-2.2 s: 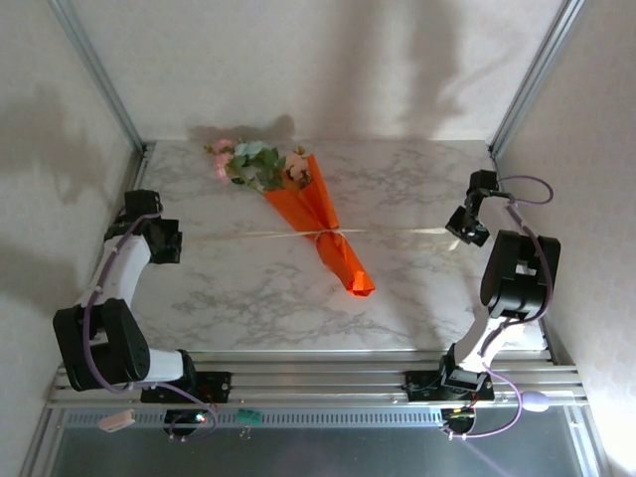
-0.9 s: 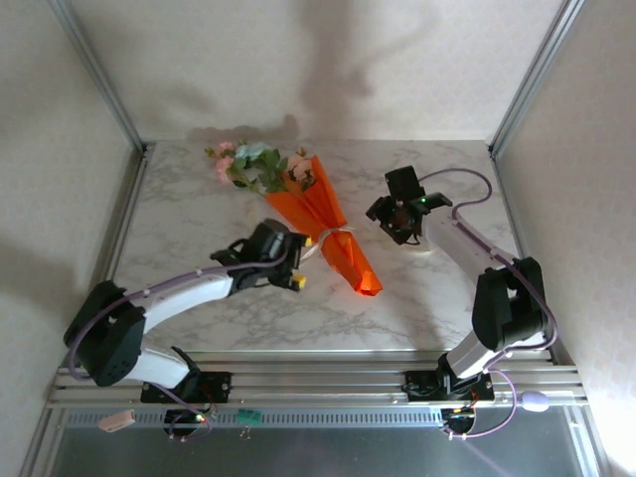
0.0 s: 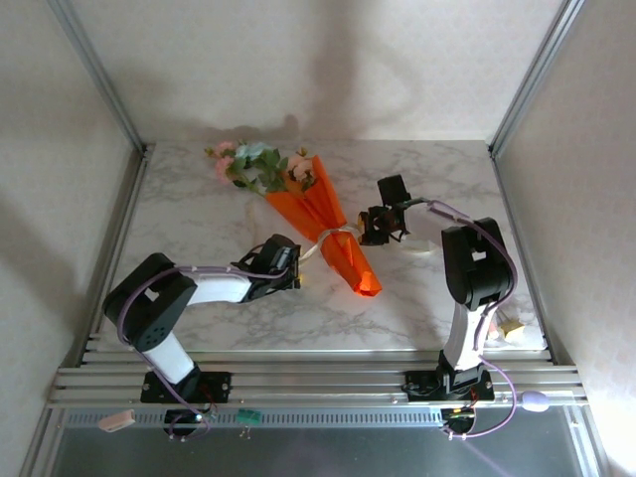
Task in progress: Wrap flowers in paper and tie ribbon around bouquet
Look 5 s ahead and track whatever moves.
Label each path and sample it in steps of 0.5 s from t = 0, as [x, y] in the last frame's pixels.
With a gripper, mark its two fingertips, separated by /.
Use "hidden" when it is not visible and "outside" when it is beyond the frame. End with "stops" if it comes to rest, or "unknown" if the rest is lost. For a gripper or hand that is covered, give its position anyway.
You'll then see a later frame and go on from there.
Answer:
cream ribbon: [333, 235] [334, 235] [328, 239] [327, 241] [320, 241] [331, 241] [331, 241] [331, 241] [331, 241] [331, 241] [336, 240]
robot's left gripper: [298, 273]/[299, 253] [304, 252]/[304, 248] [278, 245]/[278, 245] [266, 239]/[266, 239] [261, 240]/[261, 240] [255, 263]/[257, 240] [264, 263]/[263, 241] [204, 244]/[209, 223] [193, 274]/[197, 253] [191, 273]/[195, 252] [196, 271]/[202, 249]
robot's right gripper: [359, 227]/[359, 239] [360, 235]/[360, 236] [368, 233]/[368, 233] [375, 243]/[376, 243] [366, 236]/[367, 236] [392, 230]/[402, 246] [401, 218]/[410, 234] [266, 233]/[283, 228] [230, 265]/[244, 252] [219, 263]/[229, 254] [234, 253]/[234, 253]

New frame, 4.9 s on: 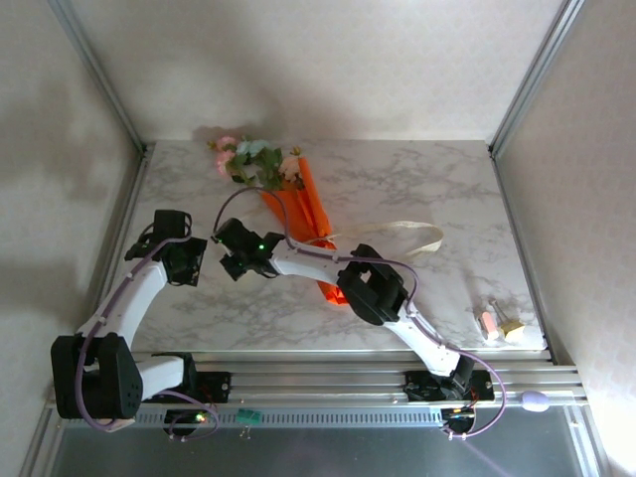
cream ribbon: [333, 241] [349, 237] [357, 235] stops
robot's left gripper: [194, 273]/[199, 251] [235, 242]/[242, 217] [295, 246]/[292, 212] [312, 250]/[310, 214] [307, 238]/[304, 214] [295, 231]/[295, 231] [298, 240]/[297, 226] [286, 234]/[283, 213] [314, 190]/[327, 175] [328, 204]/[346, 200] [324, 203]/[343, 201]
robot's right gripper: [231, 260]/[232, 259] [277, 212]/[277, 212] [318, 211]/[318, 211] [320, 207]/[321, 207] [323, 208]/[324, 208] [331, 192]/[332, 192] [338, 191]/[341, 192] [343, 204]/[356, 213] [424, 220]/[436, 233] [424, 213]/[432, 227] [415, 201]/[421, 216]

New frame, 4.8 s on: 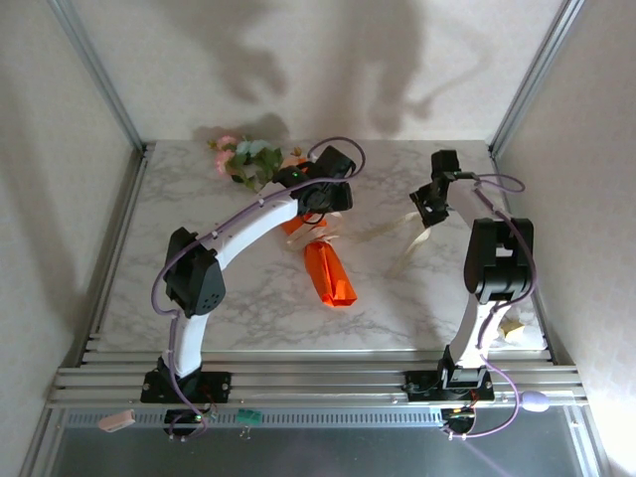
cream ribbon: [358, 233] [358, 233] [356, 232] [352, 229] [350, 226] [352, 224] [351, 223] [350, 223] [336, 226] [322, 227] [317, 229]
robot's left gripper: [325, 203]/[344, 200] [323, 203]/[342, 201] [334, 200]/[353, 198] [359, 222]/[380, 237] [377, 204]/[398, 224] [365, 225]/[383, 246] [380, 201]/[398, 222] [393, 215]/[393, 215] [368, 208]/[368, 208] [328, 213]/[328, 213] [310, 213]/[310, 213]
robot's right gripper: [416, 205]/[423, 221] [412, 215]/[417, 226] [412, 216]/[413, 217] [402, 200]/[402, 200] [395, 207]/[395, 207] [414, 195]/[415, 195] [408, 199]/[408, 199] [408, 199]/[409, 200] [370, 205]/[374, 210] [346, 229]/[359, 233] [318, 249]/[344, 227]

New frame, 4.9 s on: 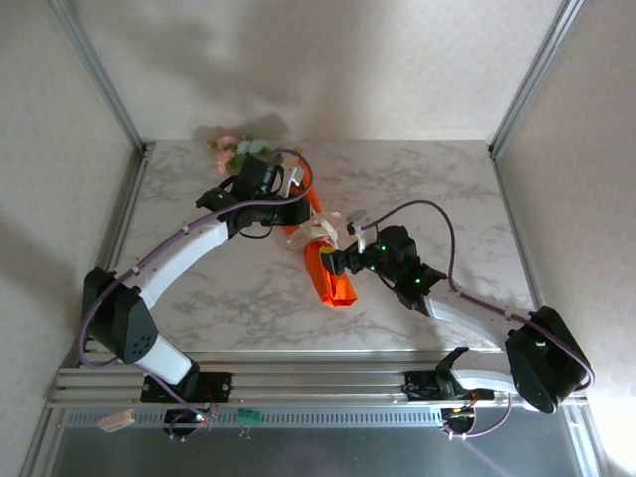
robot's left gripper: [309, 213]/[309, 213] [309, 208]/[309, 208] [311, 203]/[311, 203] [307, 204]/[316, 198] [289, 239]/[289, 225] [309, 240]/[308, 217] [313, 238]/[312, 217] [310, 235]/[309, 220] [307, 229]/[307, 227] [307, 234]/[307, 224] [306, 234]/[304, 216]
robot's right gripper: [321, 250]/[348, 230] [301, 227]/[327, 202] [305, 219]/[317, 208] [313, 211]/[313, 211] [324, 213]/[325, 212] stops

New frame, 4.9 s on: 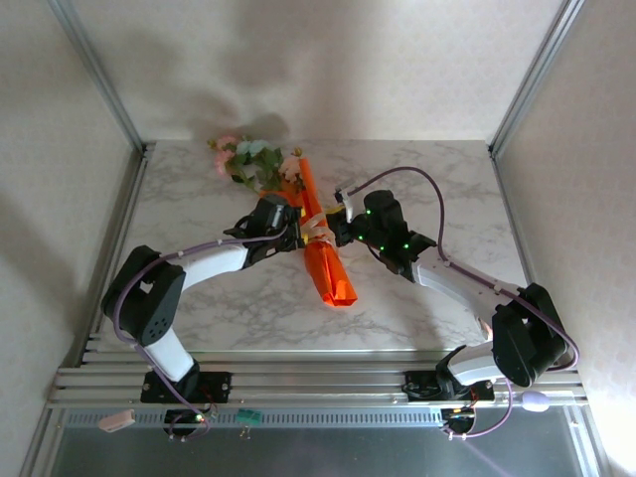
robot's left gripper: [305, 233]/[303, 215] [315, 235]/[313, 214] [317, 234]/[316, 219] [311, 226]/[311, 226] [311, 221]/[311, 221] [317, 215]/[317, 215] [315, 223]/[315, 223] [310, 232]/[315, 218] [309, 231]/[313, 216] [314, 231]/[316, 214] [321, 239]/[321, 225]

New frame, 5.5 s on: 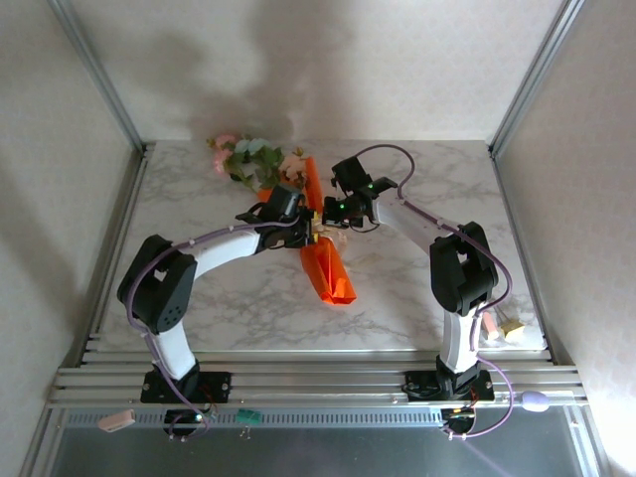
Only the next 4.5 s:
robot's left gripper: [315, 233]/[315, 220] [316, 231]/[315, 217] [316, 232]/[316, 219] [314, 232]/[314, 224] [312, 225]/[312, 225] [308, 220]/[308, 217] [312, 229]/[312, 215] [309, 234]/[310, 220] [307, 233]/[308, 218] [307, 239]/[308, 224]

